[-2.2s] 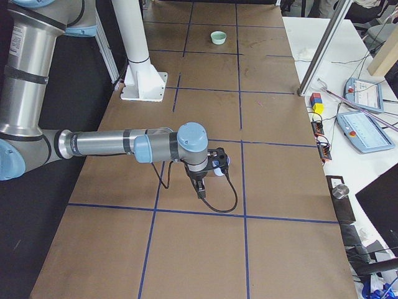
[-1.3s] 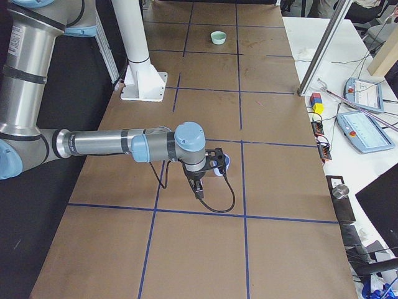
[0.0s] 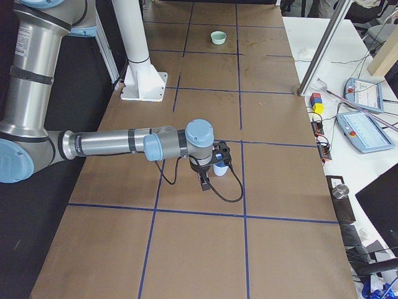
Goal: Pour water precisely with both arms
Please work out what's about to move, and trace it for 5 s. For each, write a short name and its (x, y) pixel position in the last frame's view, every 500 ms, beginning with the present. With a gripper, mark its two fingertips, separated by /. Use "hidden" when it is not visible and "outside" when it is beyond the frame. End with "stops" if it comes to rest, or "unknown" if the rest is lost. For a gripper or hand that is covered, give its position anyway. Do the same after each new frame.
pale green bowl: (218, 38) (218, 38) (218, 38) (218, 38) (218, 38) (218, 38) (217, 46) (216, 59) (216, 72) (219, 82) (221, 84)
robot's left gripper: outside outside (216, 6)/(214, 11) (217, 22)/(217, 26) (218, 30)/(218, 34) (217, 34)/(217, 37) (221, 37)/(221, 37) (221, 50)/(221, 50) (216, 69)/(216, 69) (221, 78)/(221, 78) (223, 81)/(223, 82)

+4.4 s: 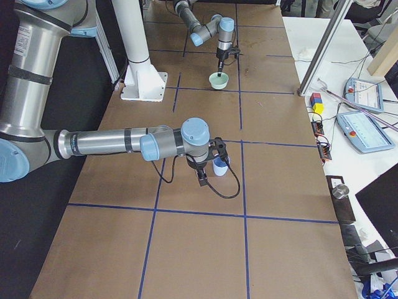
robot's left gripper: (219, 76)/(219, 77) (223, 81)/(223, 81) (223, 82)/(223, 82) (225, 78)/(225, 81) (221, 68)/(221, 72) (219, 60)/(219, 63) (219, 54)/(219, 57) (221, 50)/(223, 54) stops
robot's right gripper: (195, 163)/(202, 182) (195, 163)/(202, 182) (195, 162)/(202, 181) (197, 160)/(203, 179) (199, 152)/(204, 171) (201, 149)/(205, 167) (203, 150)/(206, 166) (203, 153)/(204, 168) (205, 156)/(206, 171) (207, 161)/(208, 175) (209, 160)/(211, 175)

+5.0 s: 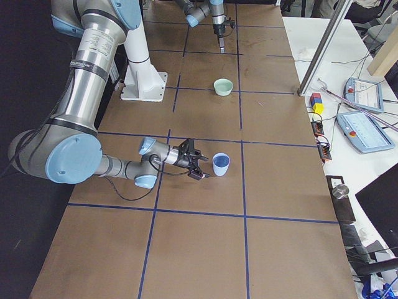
robot's right gripper: (209, 159)/(211, 174) (210, 157)/(212, 172) (211, 157)/(213, 171) (211, 158)/(213, 172) (215, 156)/(218, 170) (219, 156)/(221, 171) (220, 159)/(222, 173) (221, 159)/(223, 173) stops

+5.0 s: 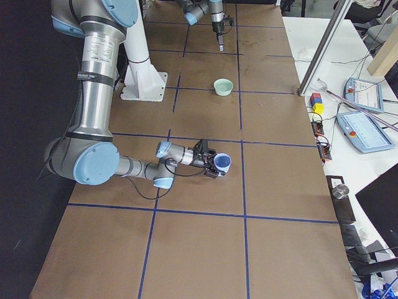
light blue cup: (222, 164) (226, 151) (230, 138) (231, 120) (226, 108) (221, 97) (220, 92) (222, 91) (223, 91) (224, 89) (225, 88)
robot's left gripper: (221, 48)/(222, 52) (221, 48)/(222, 51) (220, 47)/(221, 50) (219, 45)/(220, 49) (215, 40)/(216, 44) (213, 37)/(214, 41) (213, 37)/(214, 40) stops
robot's right gripper: (224, 160)/(226, 174) (227, 158)/(229, 170) (233, 143)/(236, 154) (233, 119)/(236, 128) (226, 99)/(229, 106) (221, 92)/(224, 97) (222, 87)/(225, 89) (224, 90)/(228, 91) (224, 92)/(228, 90) (225, 91)/(229, 87) (225, 92)/(229, 87)

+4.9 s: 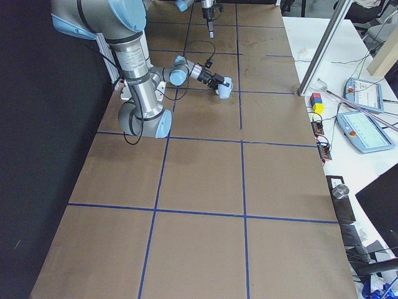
light blue cup: (225, 88) (225, 87) (225, 86) (224, 89) (222, 101) (220, 113) (217, 131) (213, 149) (211, 163) stops
robot's right gripper: (225, 92)/(229, 87) (225, 93)/(230, 86) (225, 90)/(229, 86) (226, 85)/(229, 85) (225, 88)/(227, 94) (223, 109)/(224, 118) (218, 137)/(220, 148) (214, 157)/(216, 170) stops

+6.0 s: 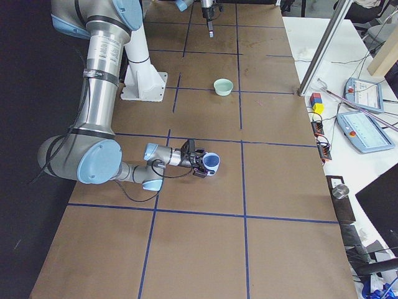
robot's left gripper: (212, 34)/(212, 38) (211, 34)/(212, 38) (211, 35)/(212, 38) (211, 37)/(212, 41) (210, 45)/(212, 50) (208, 57)/(210, 63) (211, 67)/(212, 73) (214, 72)/(216, 79) (219, 78)/(223, 83) (220, 80)/(223, 84) (221, 82)/(222, 84)
robot's right gripper: (212, 159)/(214, 173) (209, 159)/(211, 174) (203, 159)/(206, 175) (193, 164)/(197, 180) (187, 168)/(191, 186) (189, 171)/(193, 189) (196, 176)/(202, 194) (202, 181)/(209, 200) stops

